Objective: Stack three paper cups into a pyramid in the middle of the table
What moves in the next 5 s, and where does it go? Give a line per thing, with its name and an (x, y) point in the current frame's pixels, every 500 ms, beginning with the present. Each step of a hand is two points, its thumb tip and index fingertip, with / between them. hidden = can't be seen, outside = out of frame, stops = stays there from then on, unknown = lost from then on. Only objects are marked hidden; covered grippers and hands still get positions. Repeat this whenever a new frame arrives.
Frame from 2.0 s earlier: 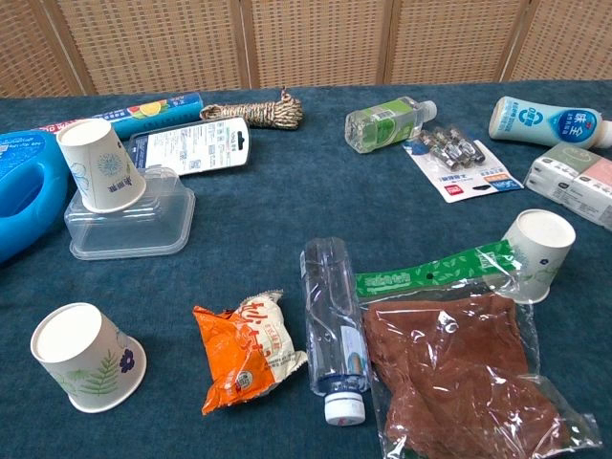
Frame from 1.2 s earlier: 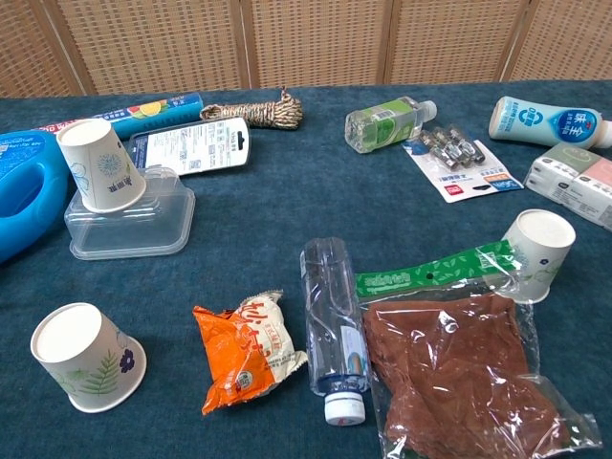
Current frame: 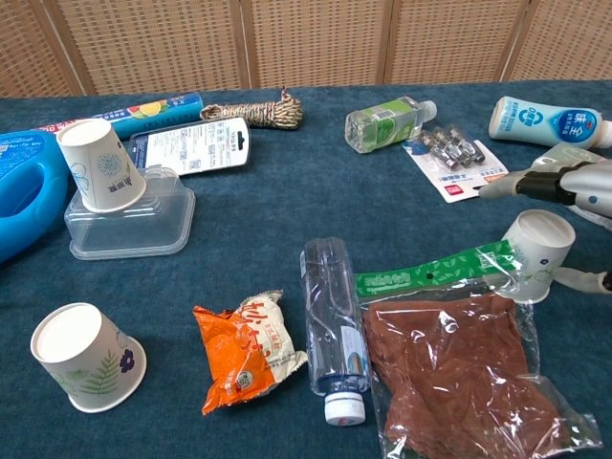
white paper cup with floral print: (531, 256) (531, 256) (527, 253) (524, 248) (520, 241) (481, 218) (415, 206) (372, 194) (365, 184) (355, 193) (351, 189)
right robot hand: (551, 273)/(479, 193) (540, 276)/(470, 206) (528, 266)/(480, 237) (520, 257)/(483, 242) (514, 247)/(486, 238) (475, 223)/(451, 216) (405, 209)/(385, 204) (359, 196)/(342, 193) (350, 186)/(335, 183) (345, 196)/(327, 191) (361, 197)/(325, 173)

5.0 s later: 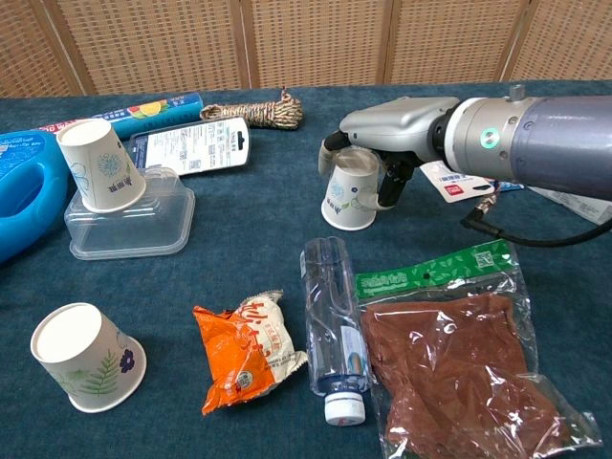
white paper cup with floral print: (101, 166) (101, 166) (101, 166) (101, 166) (101, 166) (101, 166) (101, 166) (100, 166) (99, 157) (150, 128) (213, 149)
right robot hand: (358, 198)/(322, 176) (405, 184)/(359, 139) (465, 171)/(412, 112) (561, 155)/(506, 89) (604, 165)/(555, 93) (610, 175)/(597, 98) outside outside outside outside outside
left robot hand: outside outside outside outside (29, 167)/(85, 94) (85, 169)/(133, 105) (100, 175)/(142, 127) (110, 168)/(131, 152) (120, 153)/(126, 148) (171, 121)/(175, 117) (235, 142)/(240, 138)

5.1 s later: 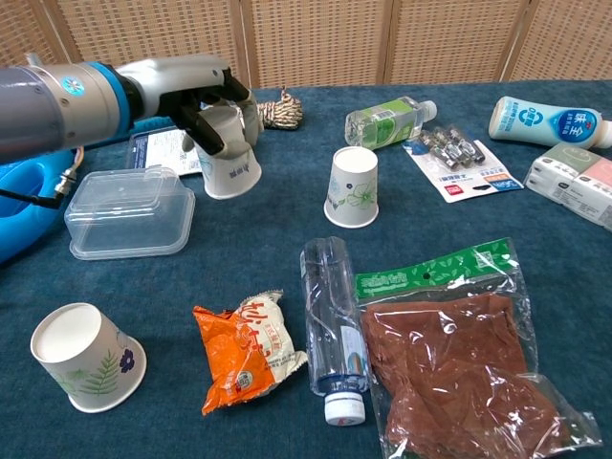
white paper cup with floral print: (226, 153) (255, 173) (279, 180) (292, 186) (299, 187) (303, 187) (302, 185) (297, 181) (306, 183) stops
left robot hand: (248, 146)/(252, 142) (279, 169)/(280, 162) (303, 177)/(304, 169) (317, 183)/(318, 176) (320, 187)/(324, 179) (322, 191)/(330, 177) (316, 190)/(327, 172) (310, 189)/(322, 170) (318, 192)/(332, 168) (317, 193)/(334, 155) (304, 184)/(326, 124)

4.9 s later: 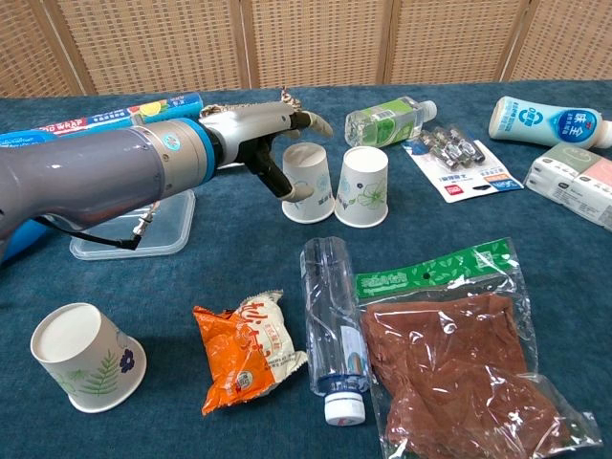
white paper cup with floral print: (89, 358) (89, 358) (89, 358) (89, 358) (89, 358) (89, 358) (90, 355) (93, 283) (142, 149) (258, 91) (342, 111)
left robot hand: (313, 190)/(332, 134) (269, 158)/(301, 84) (113, 225)/(199, 135) (26, 319)/(131, 229) (2, 365)/(105, 274) (19, 373)/(124, 293) (47, 370)/(125, 314) (56, 297)/(119, 253) (111, 159)/(159, 111) (237, 92)/(260, 42) (329, 112)/(349, 66)

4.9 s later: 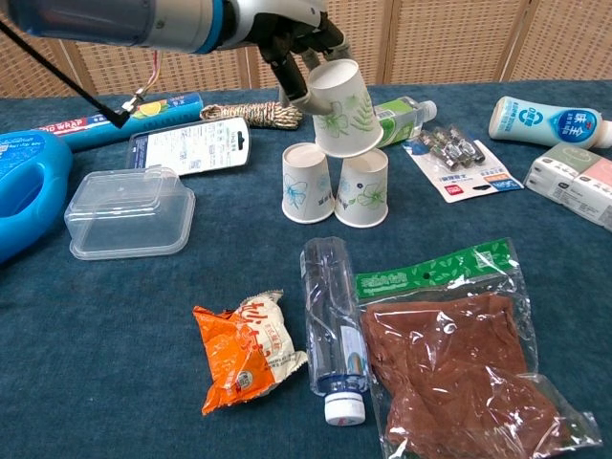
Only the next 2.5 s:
white paper cup with floral print: (343, 109) (335, 120) (335, 124) stops
left robot hand: (331, 110)/(350, 63) (324, 120)/(344, 77) (323, 123)/(344, 81) (324, 113)/(350, 80) (303, 63)/(338, 1) (85, 45)/(143, 0)

